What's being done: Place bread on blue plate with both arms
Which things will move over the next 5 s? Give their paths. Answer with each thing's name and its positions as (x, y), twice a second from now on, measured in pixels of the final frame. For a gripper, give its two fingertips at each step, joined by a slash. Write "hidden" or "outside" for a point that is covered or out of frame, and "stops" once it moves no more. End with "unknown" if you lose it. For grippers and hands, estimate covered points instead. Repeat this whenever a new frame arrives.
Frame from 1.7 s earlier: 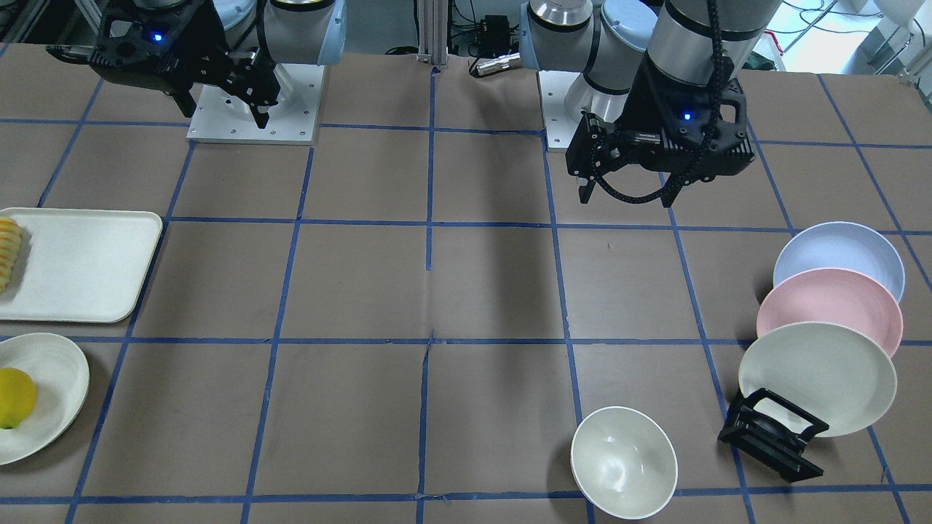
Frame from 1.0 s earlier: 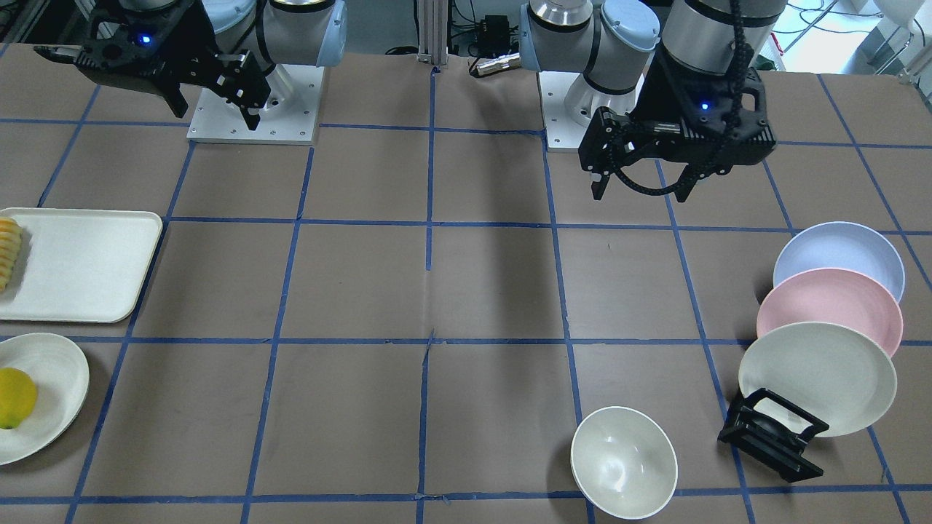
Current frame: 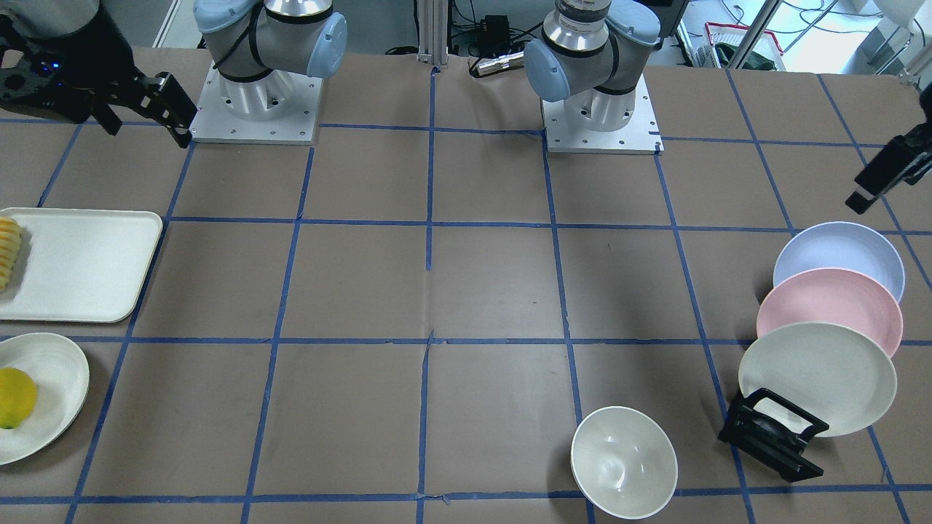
striped yellow bread: (1, 253) (1, 253) (1, 253) (1, 253) (1, 253) (1, 250) (0, 248) (0, 228) (25, 210) (81, 199) (138, 190)
blue plate: (839, 268) (839, 268) (839, 268) (839, 268) (841, 267) (861, 263) (882, 258) (910, 210) (861, 205) (717, 261) (577, 312)
robot's left gripper: (902, 182)/(855, 208) (931, 187)/(903, 217) (920, 218)/(896, 245) (903, 228)/(885, 252) (893, 242)/(885, 252) (889, 247)/(889, 247) (921, 230)/(921, 230) outside outside (817, 205)/(817, 205) (624, 281)/(624, 281)
robot's right gripper: (183, 147)/(118, 135) (66, 160)/outside outside outside outside (20, 258)/outside (6, 254)/outside outside outside (93, 208)/(85, 208) (147, 192)/(139, 192)

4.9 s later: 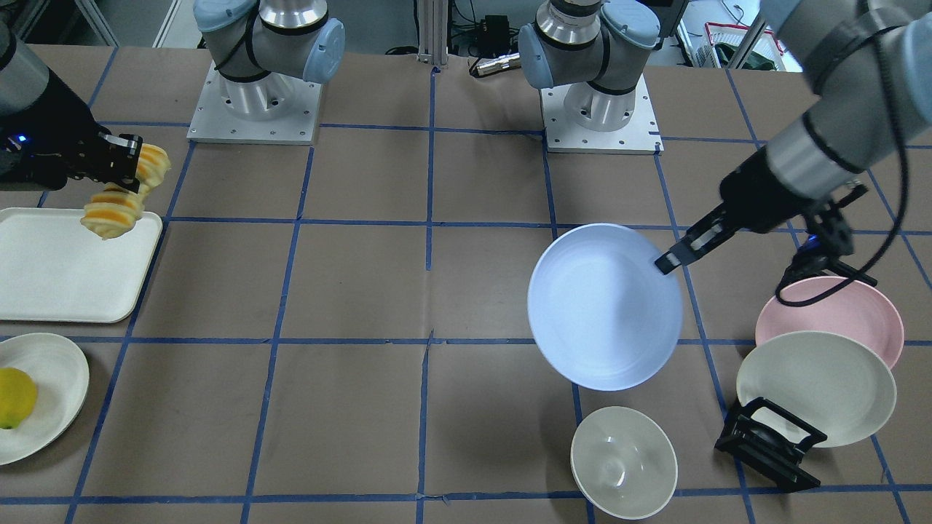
striped yellow bread: (125, 191) (183, 187) (224, 215) (271, 253) (337, 296) (402, 338) (423, 349) stops
blue plate: (604, 306) (478, 334) (447, 340) (433, 342) stops
robot's left gripper: (663, 266)/(663, 266) (524, 304)/(524, 304) (484, 304)/(484, 304) (492, 307)/(474, 319) (567, 283)/(521, 309) (631, 215)/(565, 220) (662, 191)/(591, 186) (662, 193)/(591, 187) (663, 198)/(593, 192) (660, 209)/(589, 201) (658, 217)/(586, 208)
robot's right gripper: (136, 194)/(128, 194) (192, 188)/(184, 188) (230, 200)/(222, 199) (280, 249)/(272, 248) (362, 290)/(355, 290) (417, 327)/(410, 326) (435, 341)/(429, 341) (441, 338)/(431, 338) (456, 335)/(413, 332) (447, 311)/(390, 306) (393, 277)/(328, 268)

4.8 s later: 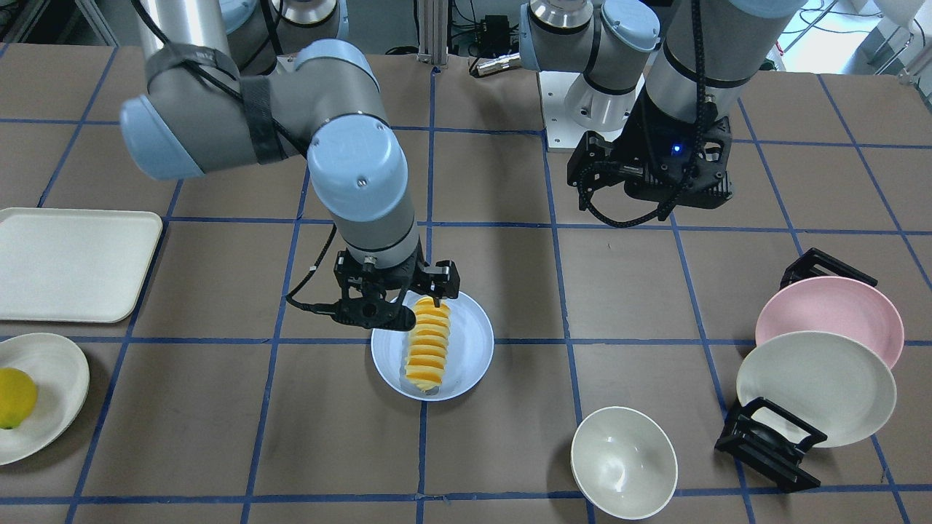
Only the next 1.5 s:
robot's right gripper: (432, 300)/(371, 293) (335, 237)/(265, 227) (270, 188)/(197, 179) (260, 174)/(188, 168)

